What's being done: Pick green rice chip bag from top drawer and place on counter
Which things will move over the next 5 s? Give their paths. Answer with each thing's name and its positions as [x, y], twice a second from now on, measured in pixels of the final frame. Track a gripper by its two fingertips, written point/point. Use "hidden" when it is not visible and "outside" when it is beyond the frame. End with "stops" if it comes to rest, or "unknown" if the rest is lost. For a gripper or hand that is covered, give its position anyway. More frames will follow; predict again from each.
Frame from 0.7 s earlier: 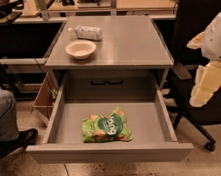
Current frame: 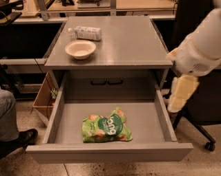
green rice chip bag: [107, 127] [107, 127] [107, 127] [107, 127] [107, 127] [107, 127] [106, 127] [104, 127] [109, 124] [119, 117] [136, 105]
white robot gripper with yellow fingers: [172, 110]/[167, 57] [152, 117]/[146, 71] [137, 124]/[133, 83] [127, 129]/[126, 91] [119, 130]/[121, 95] [114, 133]/[117, 101] [109, 135]/[114, 108] [107, 133]/[111, 119] [112, 126]/[114, 119] [122, 118]/[123, 113] [138, 105]/[139, 101]

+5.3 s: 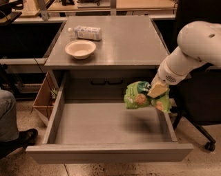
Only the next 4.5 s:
green rice chip bag: [148, 96] [149, 92] [155, 79] [159, 51] [157, 35] [153, 31] [150, 36] [147, 40] [146, 40] [145, 40]
white robot gripper with yellow fingers: [150, 96]/[150, 92] [152, 92]/[152, 88] [157, 79]/[158, 76] [162, 50]/[161, 47] [160, 35]/[160, 32] [156, 31]/[156, 28] [153, 37]/[153, 34] [150, 42]/[150, 39] [148, 42]/[149, 39] [147, 44]/[147, 40]

